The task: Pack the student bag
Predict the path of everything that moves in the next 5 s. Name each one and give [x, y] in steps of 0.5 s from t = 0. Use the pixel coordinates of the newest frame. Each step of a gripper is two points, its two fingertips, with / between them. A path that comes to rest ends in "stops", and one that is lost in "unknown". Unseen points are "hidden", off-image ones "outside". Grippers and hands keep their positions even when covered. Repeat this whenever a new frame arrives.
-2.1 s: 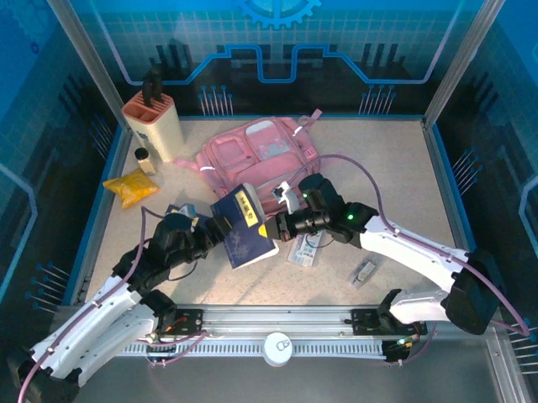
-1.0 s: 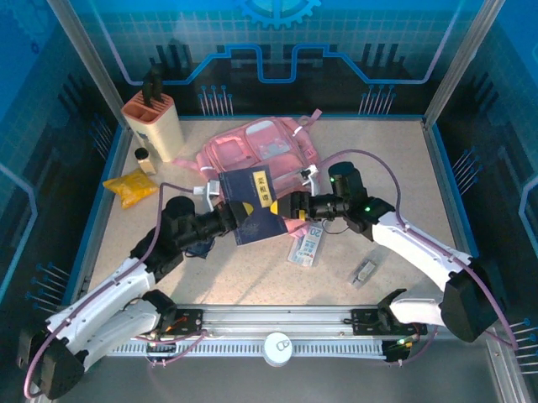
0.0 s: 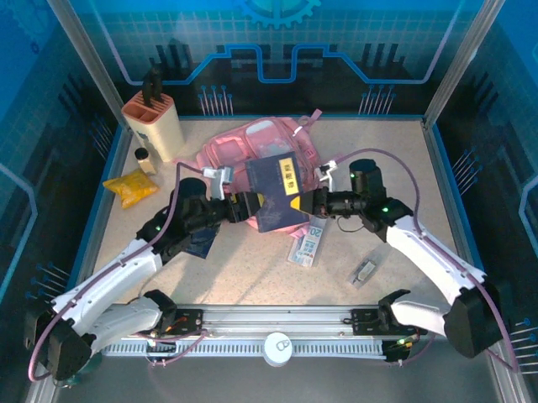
navy book with yellow label: [277, 192] [326, 192] [337, 196] [338, 198] [324, 198] [288, 191] [274, 172] [276, 174] [274, 168] [274, 166] hidden
robot's left gripper: [251, 198]/[262, 198] [266, 186]/[281, 193] [279, 184]/[293, 194] [283, 183]/[283, 183] [272, 153]/[273, 154] [274, 147]/[274, 148] [275, 145]/[275, 146] [274, 144]/[275, 145] [273, 142]/[273, 143] [270, 152]/[277, 158] [216, 184]/[237, 185]
robot's right gripper: [293, 204]/[294, 205] [341, 203]/[342, 203] [347, 209]/[348, 210] [346, 209]/[347, 210] [345, 213]/[347, 214] [298, 199]/[299, 200] [285, 176]/[293, 183] [289, 198]/[296, 201] [282, 181]/[285, 182] [298, 198]/[312, 197] [274, 233]/[294, 225]

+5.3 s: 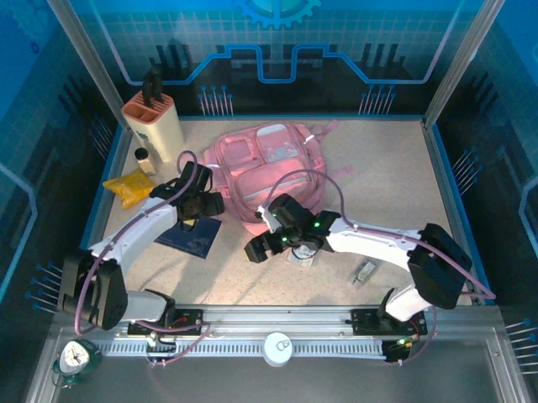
pink backpack: [266, 174] [267, 170] [269, 166] stops
navy book with yellow label: [189, 231] [193, 235] [197, 239] [199, 241] [199, 242] [201, 240] [203, 238] [202, 238] [210, 227] [223, 212] [238, 199]
robot's left gripper: [193, 211]/[216, 206] [193, 222]/[213, 216] [200, 226]/[216, 221] [208, 237]/[224, 234] [178, 244]/[190, 232] [185, 250]/[193, 241] [187, 248]/[195, 239] [187, 248]/[195, 239] [187, 248]/[196, 238] [176, 228]/[191, 212] [203, 209]/[214, 197]
robot's right gripper: [249, 252]/[270, 240] [234, 246]/[256, 235] [235, 225]/[258, 218] [241, 220]/[265, 214] [222, 238]/[239, 232] [215, 241]/[230, 235] [213, 241]/[227, 236] [212, 236]/[221, 233] [217, 233]/[217, 233] [228, 217]/[228, 217] [263, 199]/[263, 199]

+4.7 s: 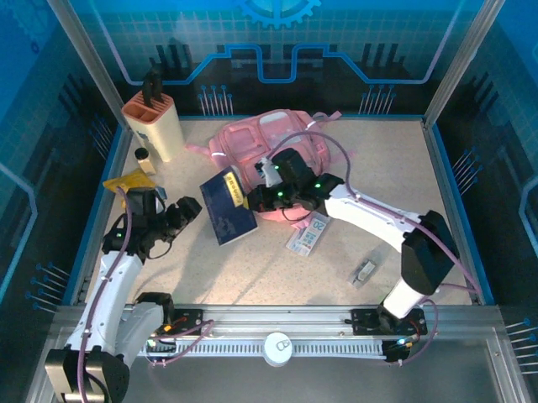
navy book with yellow label: [229, 206] [244, 195] [247, 190] [251, 185] [255, 180] [289, 187] [324, 194] [343, 198] [343, 199] [342, 199] [328, 201]
robot's left gripper: [183, 223]/[198, 208] [218, 204]/[228, 194] [235, 190]/[236, 189] [240, 178]/[241, 177] [242, 177]/[243, 176] [239, 181]/[248, 176] [260, 180]/[276, 184] [282, 179]/[297, 191] [288, 177]/[300, 188] [296, 177]/[297, 178] [286, 155]/[287, 155]
robot's right gripper: [246, 205]/[247, 205] [264, 196]/[264, 196] [268, 196]/[268, 196] [267, 192]/[277, 199] [270, 190]/[273, 194] [283, 197]/[283, 198] [336, 201]/[337, 201] [354, 213]/[355, 213] [351, 212]/[353, 213] [350, 212]/[352, 213] [346, 214]/[347, 215]

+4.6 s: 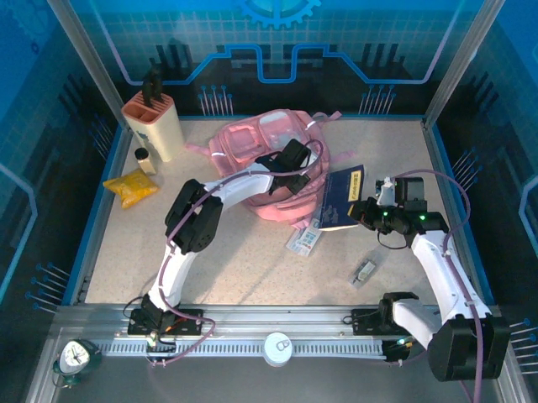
pink backpack: [270, 164] [267, 171] [265, 174] [264, 177] [264, 177] [264, 177] [264, 177] [264, 177] [264, 176] [264, 173] [265, 167]
navy book with yellow label: [341, 199] [324, 202] [286, 190] [270, 175] [271, 174] [271, 171] hidden hidden hidden hidden hidden
robot's left gripper: [296, 177]/[297, 177] [283, 151]/[283, 151] [276, 147]/[276, 147] [275, 147]/[275, 148] [275, 148]/[276, 148] [275, 149]/[275, 149] [266, 165]/[279, 171] [206, 192]/[224, 185] [207, 197]/[219, 187] [219, 187]/[219, 187] [243, 203]/[249, 197]
robot's right gripper: [350, 212]/[351, 213] [340, 215]/[341, 216] [291, 200]/[292, 201] [283, 185]/[294, 192] [281, 213]/[285, 214] [283, 191]/[285, 192] [295, 205]/[305, 205] [280, 240]/[291, 237] [274, 246]/[286, 243] [277, 227]/[289, 225] [301, 184]/[317, 185]

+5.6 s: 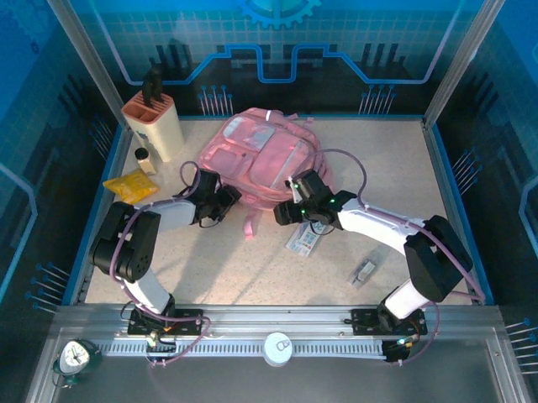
pink backpack: [266, 160] [264, 160] [263, 159] [269, 161] [271, 163] [272, 164] stops
robot's left gripper: [228, 208]/[238, 197] [227, 203]/[235, 191] [229, 192]/[230, 189] [237, 192]/[237, 191] [239, 195]/[240, 194] [237, 192]/[238, 192] [244, 196]/[245, 196] [244, 200]/[245, 199] [233, 197]/[233, 196] [231, 189]/[231, 189] [239, 190]/[240, 189]
robot's right gripper: [279, 214]/[297, 209] [266, 230]/[282, 225] [265, 229]/[279, 224] [248, 224]/[259, 220] [245, 215]/[257, 210] [244, 212]/[255, 207] [259, 211]/[259, 211] [267, 217]/[267, 217] [289, 217]/[289, 217] [304, 221]/[304, 221] [270, 235]/[284, 231]

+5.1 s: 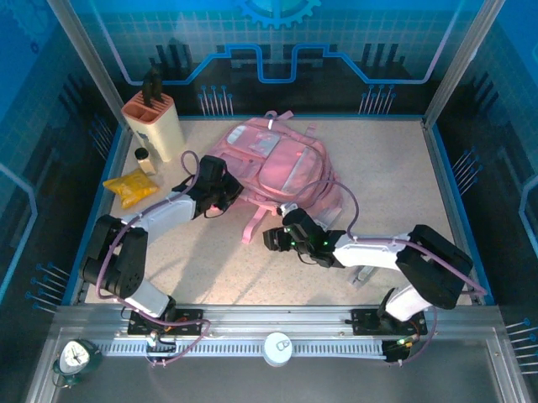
pink backpack: [272, 167] [276, 165] [279, 166] [279, 166] [272, 165] [270, 167] [270, 167] [269, 167] [264, 165] [259, 163] [255, 162]
robot's left gripper: [240, 190]/[241, 189] [243, 193]/[244, 192] [248, 194]/[248, 193] [247, 194]/[248, 193] [240, 187]/[241, 187] [239, 212]/[250, 198] [273, 217]/[280, 204] [273, 209]/[274, 209] [259, 203]/[259, 202] [249, 199]/[249, 199] [258, 202]/[259, 201]
robot's right gripper: [267, 234]/[282, 230] [271, 209]/[284, 208] [284, 207]/[286, 207] [292, 210]/[294, 210] [307, 213]/[309, 212] [296, 221]/[297, 221] [295, 222]/[296, 221] [295, 223]/[295, 223] [300, 214]/[301, 214] [296, 219]/[303, 217] [267, 207]/[284, 202]

